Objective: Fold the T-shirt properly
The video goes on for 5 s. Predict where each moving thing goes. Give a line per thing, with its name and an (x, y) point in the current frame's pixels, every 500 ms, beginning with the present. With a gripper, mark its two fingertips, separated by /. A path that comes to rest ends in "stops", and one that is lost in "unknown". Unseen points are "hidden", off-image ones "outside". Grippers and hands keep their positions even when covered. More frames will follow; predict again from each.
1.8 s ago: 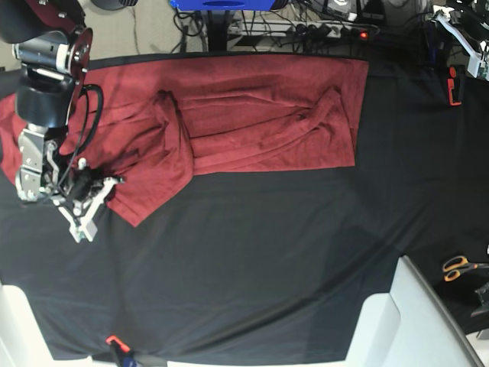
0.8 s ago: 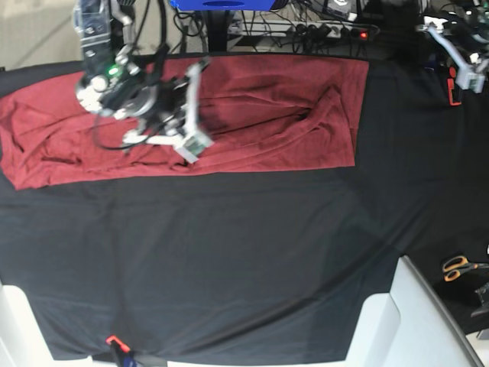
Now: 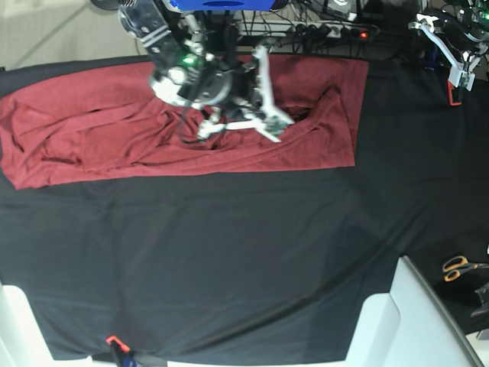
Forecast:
robot's left gripper: (444, 62)/(417, 54) (444, 61)/(417, 54) (444, 61)/(417, 54) (441, 59)/(415, 53) (441, 69)/(415, 64) stops
robot's right gripper: (272, 105)/(271, 107) (299, 100)/(298, 101) (304, 105)/(304, 107) (278, 138)/(259, 167) (32, 206)/(30, 206) (19, 217)/(3, 213) (28, 209)/(12, 204) (21, 197)/(5, 190) (13, 194)/(12, 194) (3, 199)/(2, 198) (24, 203)/(12, 197)

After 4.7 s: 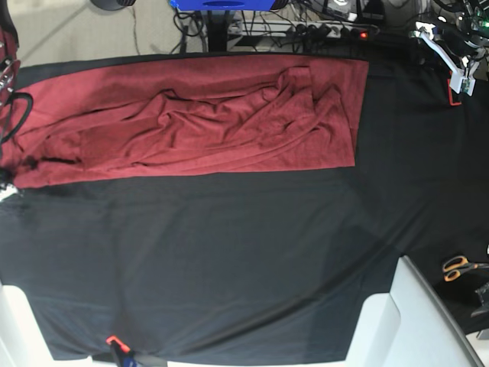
robot's left gripper: (443, 66)/(417, 60) (442, 66)/(417, 60) (442, 65)/(417, 60) (442, 66)/(417, 60) (442, 65)/(417, 60) (442, 65)/(417, 60) (442, 66)/(417, 60) (442, 66)/(416, 61) (442, 66)/(416, 61) (442, 66)/(416, 61) (418, 98)/(389, 95)
robot's right gripper: (6, 197)/(1, 195) (23, 202)/(13, 197) (20, 199)/(8, 193) (20, 194)/(10, 189) (9, 190)/(9, 190) (7, 194)/(7, 194) (8, 196)/(4, 194) (24, 178)/(23, 178) (36, 160)/(35, 160) (29, 146)/(28, 146) (27, 186)/(24, 186)

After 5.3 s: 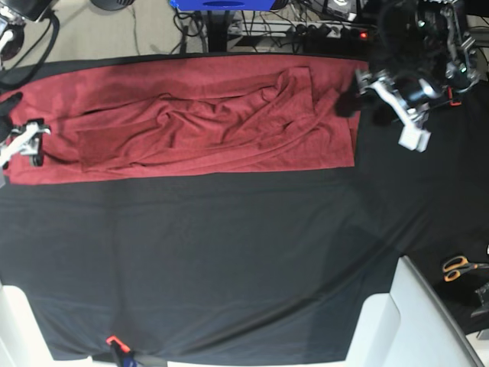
red T-shirt: (182, 119) (182, 119) (182, 119) (181, 119) (180, 119) (179, 119) (174, 119) (158, 119) (139, 120) (130, 120) (122, 121)
robot's left gripper: (377, 123)/(343, 115) (360, 117)/(329, 112) (333, 115)/(300, 107) (348, 104)/(336, 103) (345, 104)/(333, 103) (333, 111)/(316, 109) (323, 111)/(320, 111) (289, 119)/(285, 118) (214, 123)/(211, 121) (186, 128)/(182, 126) (147, 138)/(144, 136)
robot's right gripper: (38, 170)/(9, 172) (34, 166)/(6, 168) (35, 166)/(7, 167) (40, 154)/(15, 155) stops

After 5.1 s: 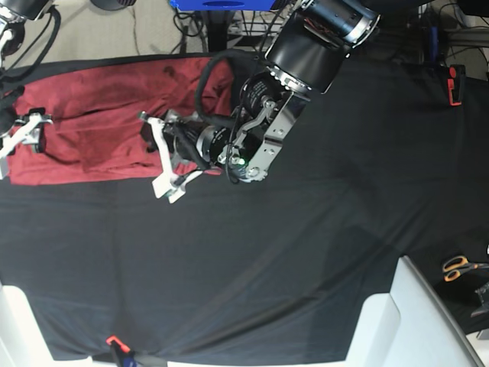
robot's left gripper: (149, 135)/(146, 134) (144, 127)/(141, 125) (140, 131)/(137, 129) (142, 135)/(130, 128) (105, 148)/(92, 138) (298, 171)/(298, 171) (416, 134)/(416, 134) (412, 127)/(412, 127) stops
robot's right gripper: (40, 155)/(15, 156) (40, 159)/(15, 160) (40, 159)/(15, 159) (40, 159)/(15, 159) (46, 150)/(22, 151) (81, 147)/(56, 161) (120, 118)/(98, 140) (129, 102)/(109, 126) (140, 94)/(120, 117) (125, 107)/(113, 119) (110, 133)/(108, 134)

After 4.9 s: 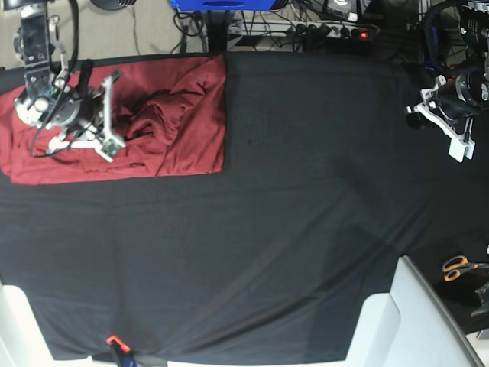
robot's right gripper: (114, 126)/(112, 128) (99, 147)/(97, 149) (98, 151)/(74, 174) (164, 138)/(157, 150) (164, 139)/(156, 151) (170, 130)/(158, 148) (169, 134)/(165, 139) (158, 139)/(157, 141) (124, 129)/(123, 130) (108, 119)/(106, 120) (105, 109)/(94, 119)

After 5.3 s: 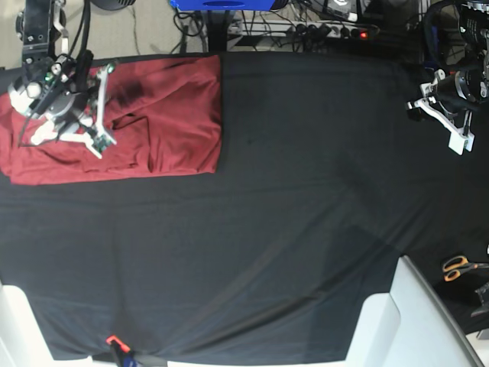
robot's left gripper: (413, 118)/(413, 118) (412, 118)/(412, 118) (413, 117)/(413, 117) (413, 118)/(413, 118) (413, 118)/(413, 118) (413, 117)/(413, 117) (413, 117)/(413, 117) (411, 111)/(411, 111) (405, 104)/(405, 104) stops
robot's right gripper: (103, 115)/(93, 123) (127, 127)/(126, 128) (126, 106)/(125, 107) (112, 104)/(111, 105) (101, 99)/(100, 99) (104, 119)/(103, 120) (134, 115)/(134, 116) (131, 126)/(130, 127) (109, 155)/(108, 155) (98, 156)/(97, 157) (154, 129)/(153, 130)

